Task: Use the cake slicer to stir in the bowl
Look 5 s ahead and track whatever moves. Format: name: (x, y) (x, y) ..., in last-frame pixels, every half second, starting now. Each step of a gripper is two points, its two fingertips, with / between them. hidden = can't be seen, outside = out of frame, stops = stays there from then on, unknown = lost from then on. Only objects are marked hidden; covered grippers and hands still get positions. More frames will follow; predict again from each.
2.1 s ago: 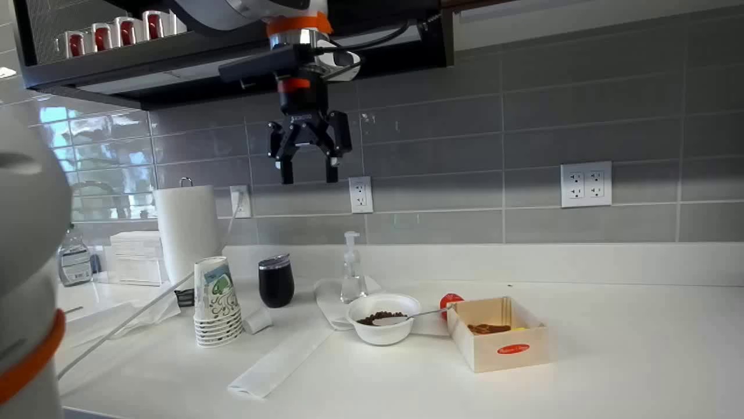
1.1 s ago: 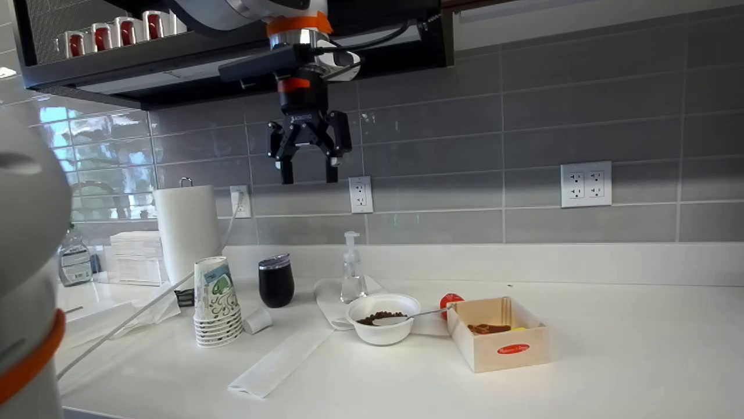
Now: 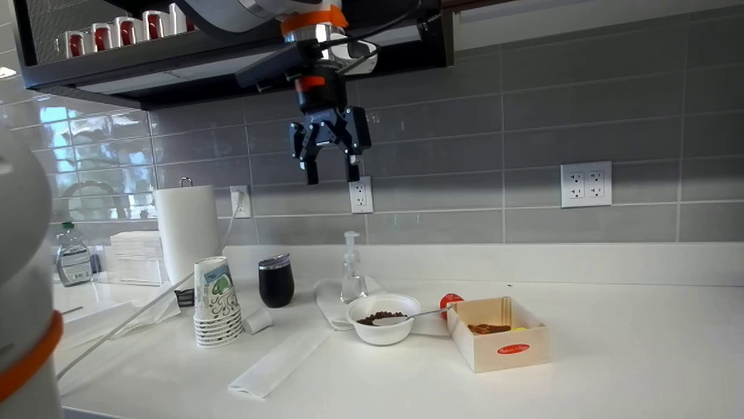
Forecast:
gripper: (356, 180)/(317, 185) (393, 200)/(363, 201) (418, 231)/(399, 222) (428, 258)/(416, 246) (434, 285)/(425, 270) (441, 297)/(434, 280) (438, 309)/(436, 289) (437, 317)/(435, 295) (440, 323)/(439, 300) (445, 327)/(444, 314) (446, 320)/(446, 318)

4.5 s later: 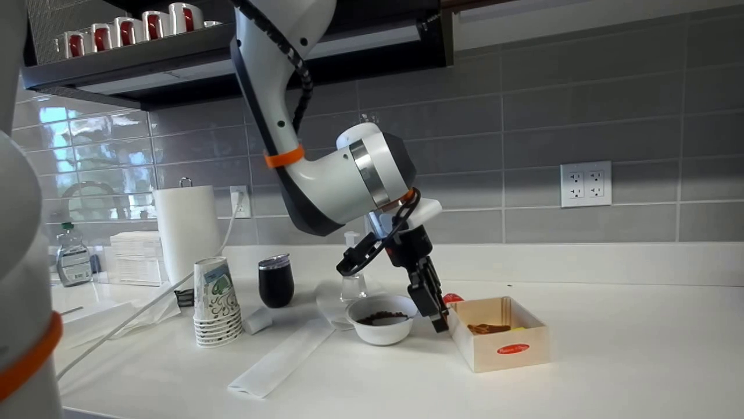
metal cake slicer: (407, 317) (401, 317) (394, 315) (385, 304) (387, 299) (387, 303) (384, 298) (391, 288) (402, 285) (392, 295) (375, 296)
white bowl of dark beans: (382, 319) (373, 326) (364, 332) stops
gripper: (444, 327)/(444, 313) (446, 320)/(446, 318) (446, 308)/(446, 307) (438, 283)/(438, 282) (437, 266)/(437, 266) (434, 269)/(434, 269) (428, 262)/(428, 261) (433, 245)/(432, 245) (440, 240)/(440, 239) (427, 250)/(426, 250) (405, 254)/(405, 254)

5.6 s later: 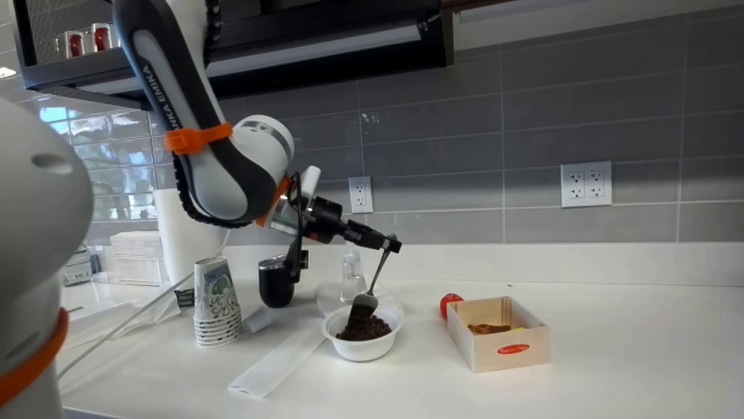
metal cake slicer: (371, 290) (383, 290) (392, 290) (388, 293) (383, 295) (372, 294) (369, 292) (373, 291) (376, 289) (379, 287) (379, 282)
gripper: (398, 246)/(398, 245) (409, 240)/(408, 240) (416, 239)/(416, 239) (417, 244)/(417, 244) (411, 250)/(411, 250) (403, 254)/(402, 254) (400, 250)/(399, 249) (408, 234)/(407, 234) (409, 234)/(409, 234) (396, 246)/(395, 245) (388, 248)/(387, 248)

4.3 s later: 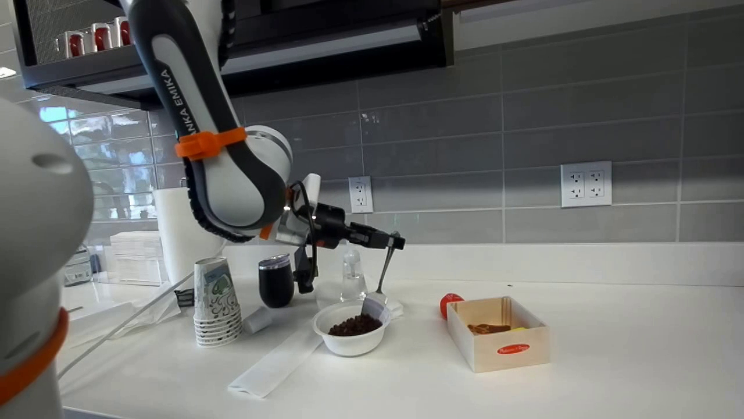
metal cake slicer: (379, 289) (379, 283) (379, 278) (379, 274) (379, 281) (374, 287) (363, 289) (363, 288) (374, 288) (383, 291) (386, 297)
gripper: (401, 243)/(401, 242) (388, 249)/(388, 248) (390, 240)/(389, 239) (398, 226)/(397, 225) (399, 232)/(398, 232) (393, 239)/(392, 239) (384, 244)/(383, 244) (383, 241)/(382, 241) (392, 236)/(391, 236) (400, 241)/(399, 241) (415, 247)/(414, 247)

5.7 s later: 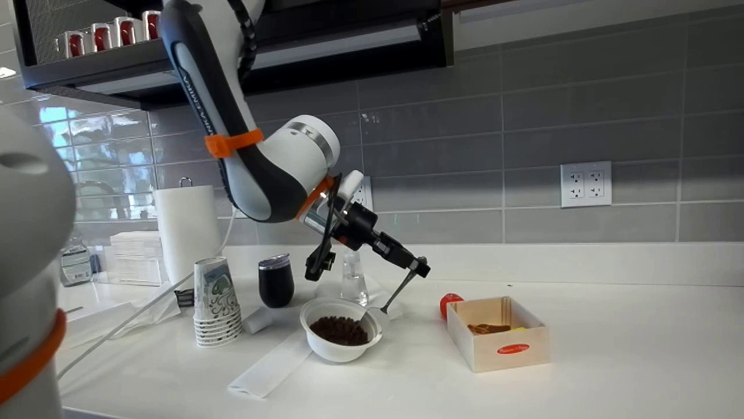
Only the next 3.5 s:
metal cake slicer: (386, 306) (372, 317) (368, 312) (360, 299) (354, 304) (351, 313) (352, 325) (352, 336)
white bowl of dark beans: (341, 331) (324, 334) (321, 338) (317, 349) stops
gripper: (427, 270)/(426, 270) (421, 286)/(421, 285) (419, 280)/(418, 279) (407, 261)/(406, 261) (403, 267)/(402, 267) (400, 279)/(399, 279) (398, 288)/(397, 288) (399, 288)/(393, 286)

